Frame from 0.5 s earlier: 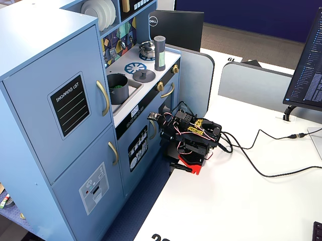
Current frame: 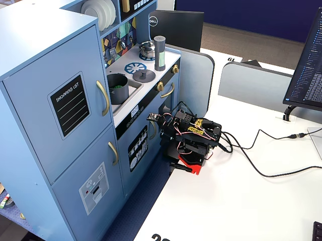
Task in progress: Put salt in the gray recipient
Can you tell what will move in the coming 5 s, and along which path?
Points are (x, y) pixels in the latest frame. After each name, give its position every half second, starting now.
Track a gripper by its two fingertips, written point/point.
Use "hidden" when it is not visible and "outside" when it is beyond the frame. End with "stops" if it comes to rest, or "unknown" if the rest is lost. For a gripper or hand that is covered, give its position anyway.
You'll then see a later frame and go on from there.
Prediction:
gray salt shaker with green label: (159, 53) (159, 53) (159, 53) (159, 53) (159, 53) (159, 53) (156, 48) (134, 50) (117, 62) (115, 63) (113, 63)
black robot gripper: (160, 145)/(163, 144) (158, 114)/(164, 113) (156, 83)/(165, 83) (153, 62)/(165, 61) (150, 55)/(165, 53) (150, 52)/(164, 51) (149, 45)/(160, 47) (131, 42)/(135, 53) (111, 51)/(110, 67) (110, 51)/(109, 68) (109, 52)/(108, 68)

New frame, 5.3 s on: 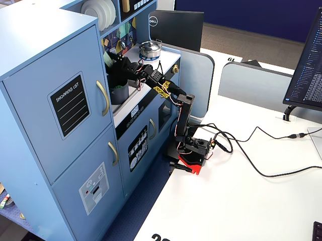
gray salt shaker with green label: (111, 64) (112, 60) (114, 57) (129, 54) (145, 52) (158, 50) (160, 52) stops
black robot gripper: (108, 52)/(107, 69) (107, 48)/(107, 65) (106, 44)/(107, 61) (122, 45)/(127, 57) (137, 46)/(146, 52) (150, 47)/(162, 48) (151, 49)/(164, 50) (148, 51)/(164, 52) (145, 53)/(165, 53) (159, 61)/(168, 62) (155, 119)/(157, 120)

